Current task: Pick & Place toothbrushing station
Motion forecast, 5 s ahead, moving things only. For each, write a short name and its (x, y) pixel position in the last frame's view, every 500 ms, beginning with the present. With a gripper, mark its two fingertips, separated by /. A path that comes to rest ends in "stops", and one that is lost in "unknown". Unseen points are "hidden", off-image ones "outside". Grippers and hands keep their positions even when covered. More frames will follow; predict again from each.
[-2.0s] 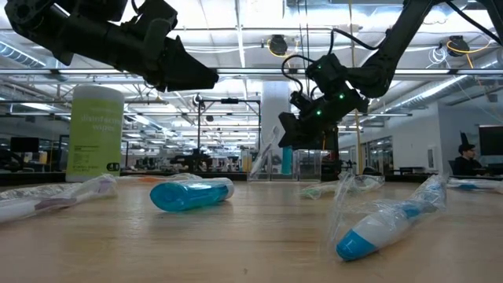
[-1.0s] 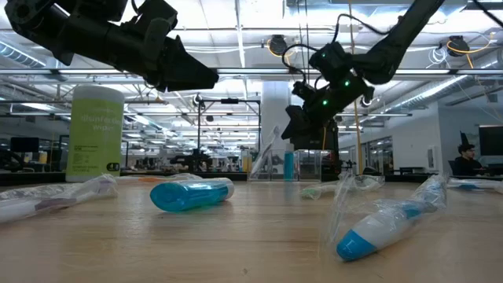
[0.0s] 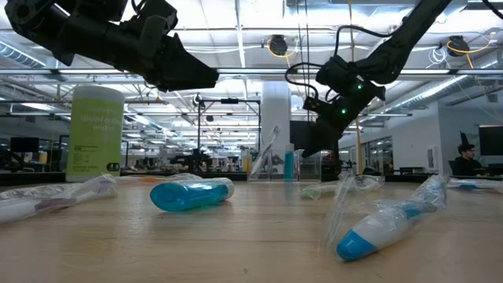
small blue mouthwash bottle: (288, 162) (288, 162) (289, 162) (289, 161) (282, 157) (272, 149) (265, 145) (273, 155) (276, 161) stops
clear acrylic organizer: (284, 165) (284, 165) (285, 166) (286, 165) (282, 161) (275, 153) (270, 149) (275, 158) (277, 163) stops
wrapped white toothbrush: (264, 153) (264, 153) (269, 152) (271, 151) (264, 147) (253, 141) (246, 137) (252, 144) stops
robot's left gripper: (215, 83)/(217, 75) (215, 82)/(217, 76) (215, 82)/(217, 76) (216, 82)/(217, 76) (216, 81)/(217, 75) (216, 79)/(218, 72) (219, 72)/(220, 63) (219, 72)/(220, 62) (219, 72)/(220, 62) (215, 85)/(217, 76) (218, 91)/(222, 83)
robot's right gripper: (303, 156)/(306, 154) (305, 156)/(307, 154) (306, 155)/(306, 154) (304, 154)/(304, 154) (304, 136)/(304, 136) (295, 122)/(295, 122) (296, 131)/(296, 131) (304, 142)/(304, 143) (304, 140)/(303, 142) (315, 83)/(312, 91) (376, 127)/(375, 132)

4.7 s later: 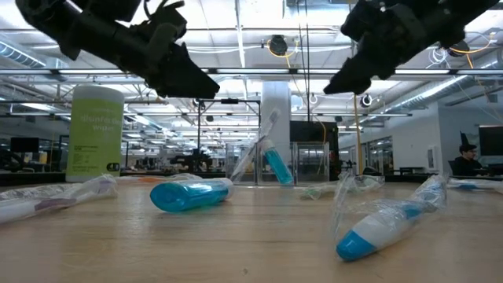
wrapped blue toothbrush: (472, 185) (472, 185) (472, 185) (472, 185) (472, 185) (463, 183) (404, 141) (333, 88) (304, 101) (299, 130) (306, 141)
robot's left gripper: (215, 95)/(218, 88) (219, 89)/(223, 81) (225, 73)/(230, 63) (227, 70)/(230, 59) (227, 71)/(229, 59) (227, 71)/(229, 59) (227, 71)/(229, 59) (227, 72)/(229, 60) stops
robot's right gripper: (332, 84)/(327, 92) (404, 136)/(407, 141) (430, 157)/(443, 156) (457, 175)/(472, 170) (467, 195)/(480, 191) (464, 193)/(466, 193) (394, 158)/(395, 158) (324, 77)/(324, 77) (303, 96)/(303, 96) (294, 118)/(294, 118) (302, 128)/(302, 129)

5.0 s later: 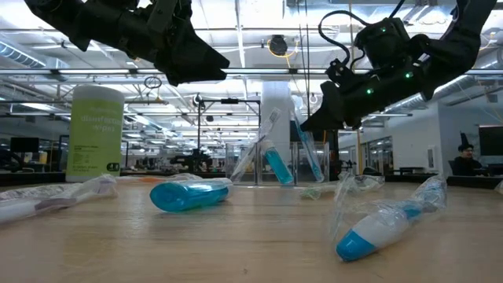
wrapped orange toothbrush: (149, 180) (149, 180) (149, 180) (149, 180) (149, 180) (149, 180) (149, 178) (149, 174) (155, 162) (183, 119) (225, 74)
robot's left gripper: (226, 75)/(228, 63) (222, 85)/(224, 74) (197, 123)/(199, 118) (175, 137)/(181, 136) (169, 166)/(175, 168) (163, 174)/(170, 177) (163, 182)/(167, 184) (165, 184)/(165, 184) (173, 162)/(174, 162) (209, 107)/(209, 107) (240, 54)/(240, 53)
robot's right gripper: (302, 128)/(302, 129) (300, 127)/(305, 129) (300, 81)/(304, 89) (299, 72)/(302, 80) (299, 71)/(302, 79) (299, 70)/(301, 78) (299, 71)/(301, 79) (299, 73)/(302, 80) (300, 78)/(303, 84) (301, 82)/(304, 89) (302, 84)/(304, 90)

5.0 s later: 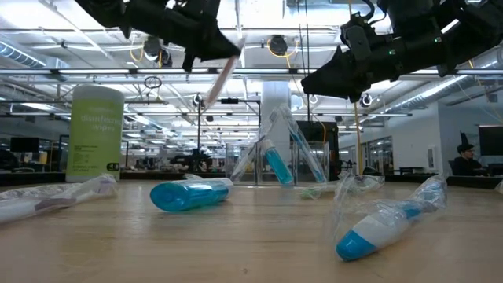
wrapped orange toothbrush: (225, 74) (250, 81) (254, 113) (246, 134) (245, 142) stops
robot's left gripper: (240, 54)/(240, 53) (260, 62)/(261, 62) (268, 91)/(268, 90) (258, 114)/(259, 114) (253, 128)/(256, 127) (250, 134)/(258, 134) (247, 99)/(258, 95) (247, 95)/(257, 84) (232, 101)/(241, 84) (213, 87)/(218, 61) (195, 111)/(206, 82)

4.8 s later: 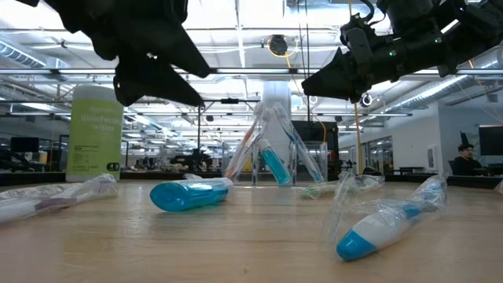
small blue mouthwash bottle: (192, 194) (192, 194) (197, 194) (206, 193) (223, 186) (245, 148) (264, 114) (270, 122) (272, 173) (280, 186) (280, 186)
robot's left gripper: (198, 99)/(203, 70) (194, 159)/(208, 137) (196, 208)/(209, 201) (195, 210)/(201, 211) (210, 205)/(216, 205) (236, 168)/(243, 166) (272, 105)/(279, 101) (272, 101)/(278, 99) (270, 108)/(274, 107) (264, 150)/(271, 149) (261, 185)/(269, 187)
robot's right gripper: (302, 86)/(305, 92) (302, 85)/(304, 92) (301, 83)/(304, 90) (336, 61)/(325, 76) (359, 91)/(347, 106) (336, 92)/(330, 104) (317, 87)/(313, 101) (292, 81)/(290, 94) (294, 83)/(291, 97) (298, 91)/(293, 110) (298, 91)/(293, 110)

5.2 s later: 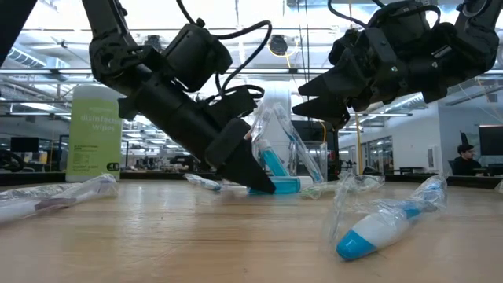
small blue mouthwash bottle: (280, 186) (283, 182) (292, 157) (299, 131) (301, 113) (302, 102) (301, 103) (305, 105) (300, 101) (291, 100) (286, 121)
robot's left gripper: (263, 187)/(270, 188) (265, 187)/(271, 187) (277, 169)/(283, 166) (286, 118)/(292, 110) (289, 110)/(295, 101) (289, 111)/(295, 102) (288, 111)/(295, 102) (284, 114)/(294, 100) (221, 80)/(222, 66) (192, 50)/(194, 38) (194, 54)/(196, 44)
robot's right gripper: (298, 92)/(293, 110) (299, 94)/(294, 112) (334, 125)/(323, 135) (327, 100)/(313, 110) (327, 96)/(314, 104) (322, 93)/(314, 98) (321, 94)/(315, 98) (322, 95)/(316, 100) (321, 92)/(316, 96) (296, 66)/(295, 69) (293, 110)/(291, 111)

